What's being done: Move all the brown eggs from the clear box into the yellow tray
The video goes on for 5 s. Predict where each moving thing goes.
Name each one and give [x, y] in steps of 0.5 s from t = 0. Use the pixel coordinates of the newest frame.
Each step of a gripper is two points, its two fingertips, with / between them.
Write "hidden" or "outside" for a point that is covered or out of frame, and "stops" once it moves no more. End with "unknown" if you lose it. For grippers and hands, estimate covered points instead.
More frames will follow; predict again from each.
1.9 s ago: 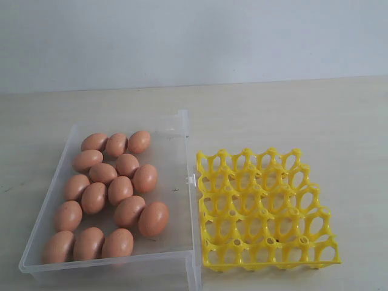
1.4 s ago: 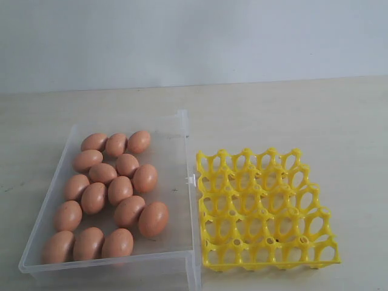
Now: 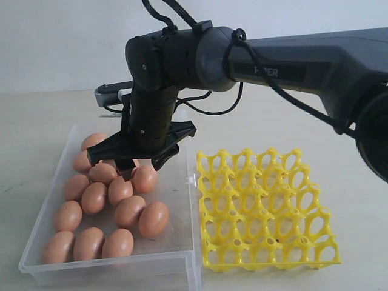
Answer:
brown egg: [145, 178] [145, 178] [145, 177] [170, 166] [200, 153] [223, 142] [216, 141] [210, 140] [209, 149] [208, 160] [208, 160]
robot's right gripper: [124, 177]/[154, 167] [130, 169]/[162, 159] [133, 186]/[160, 177] [126, 153]/[151, 144] [167, 108]/[192, 98] [218, 150]/[239, 129] [212, 153]/[234, 142] [195, 149]/[216, 141] [194, 158]/[219, 148] [209, 123]/[230, 115] [146, 144]/[152, 140]

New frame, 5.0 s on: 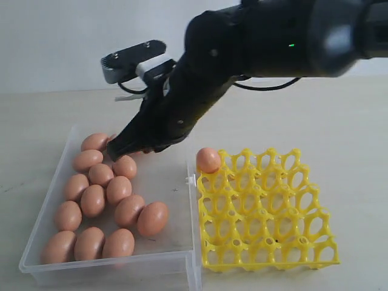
brown egg: [119, 190] [120, 190] [124, 185] [139, 156] [180, 152] [222, 148] hidden [233, 158] stops
brown egg: [129, 211] [128, 211] [124, 209] [122, 206] [120, 204] [118, 203] [118, 202] [118, 202] [118, 202] hidden hidden
brown egg: [153, 219] [152, 218] [148, 217] [144, 214] [141, 214] [138, 213] [137, 213] [137, 213] [137, 213] [135, 211] [132, 209]
brown egg: [124, 167] [124, 167] hidden hidden hidden [125, 158] stops
robot's right gripper: [146, 144]/[152, 140] [108, 184]/[141, 169] [104, 196]/[133, 185] [117, 142]/[145, 125] [209, 128]/[236, 112] [226, 145]/[251, 131] [226, 162]/[249, 148] [226, 134]/[254, 116] [107, 168]/[142, 150] [100, 198]/[136, 178] [106, 212]/[135, 197]

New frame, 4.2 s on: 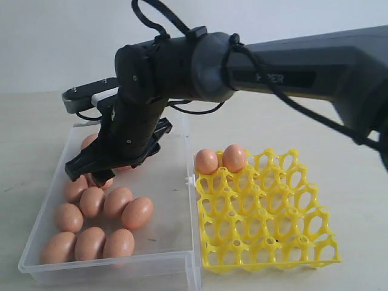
brown egg: [118, 202] hidden hidden hidden hidden [269, 132] [266, 147] [258, 155] stops
brown egg: [137, 213] [134, 210] [131, 208] [127, 205] [122, 202] [118, 199] [118, 199] [118, 199] [118, 199] [118, 199] [125, 194]
robot's right gripper: [97, 182]/[131, 164] [101, 203]/[137, 184] [105, 211]/[134, 196] [114, 138]/[140, 118] [218, 125]/[243, 104] [255, 147]/[280, 130] [253, 162]/[276, 146] [252, 160]/[278, 142] [146, 152]/[174, 135] [104, 186]/[141, 175] [114, 203]/[143, 193]

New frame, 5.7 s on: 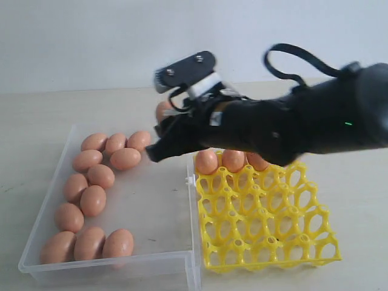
brown egg: [166, 114] [280, 116] [281, 146] [280, 150] [282, 153] [283, 155] [284, 155] [284, 155] [284, 155] [284, 155] hidden
brown egg: [93, 201] [93, 201] [93, 201] [93, 201] [93, 201] [93, 201] [94, 201] [96, 201] [116, 186] [163, 148] [217, 139]
robot's right gripper: [152, 132]/[177, 118] [271, 127]/[298, 119] [268, 159]/[293, 152] [265, 162]/[294, 154] [268, 160]/[297, 150] [283, 111]/[317, 99] [163, 117]/[197, 107] [74, 195]/[108, 182] [77, 207]/[105, 197] [95, 166]/[122, 152] [204, 149]/[230, 138]

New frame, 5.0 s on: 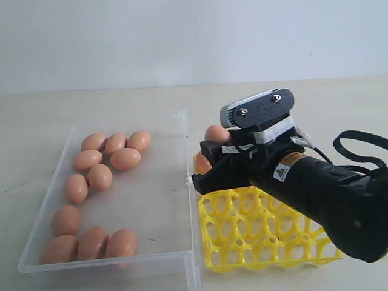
brown egg: [217, 138] [219, 159] [210, 172] hidden hidden [210, 182] stops
brown egg: [99, 177] [99, 177] [99, 177] [99, 177] [99, 177] [99, 177] [99, 177] [100, 176] [117, 146] [155, 108] [230, 145]
brown egg: [125, 158] [125, 158] [125, 158] [125, 158] hidden hidden [125, 158] hidden hidden [119, 163] [119, 166]
robot's right gripper: [201, 148]/[227, 136] [202, 166]/[227, 161] [196, 182]/[220, 176] [190, 175]/[222, 167] [168, 123]/[202, 112] [91, 181]/[126, 165] [83, 176]/[114, 162] [84, 185]/[113, 173] [85, 180]/[110, 168] [149, 118]/[175, 108] [218, 163]/[243, 154]

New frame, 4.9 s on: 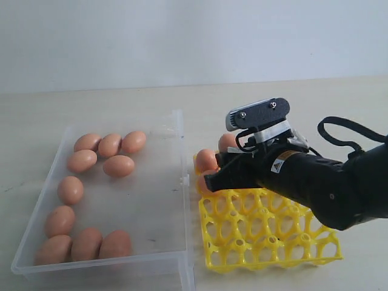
brown egg: [230, 145] hidden [239, 178] stops
brown egg: [119, 166] [119, 164] [119, 164] [119, 164] [119, 164] [123, 165] hidden [275, 136] [266, 154] hidden [266, 173]
robot's right gripper: [217, 158]/[242, 149] [219, 170]/[247, 161] [135, 122]/[159, 109] [103, 166]/[128, 149] [95, 167]/[118, 150] [112, 175]/[131, 159] [102, 107]/[127, 92] [252, 140]/[280, 131] [247, 154]/[273, 148] [246, 155]/[278, 145] [168, 139]/[200, 126]

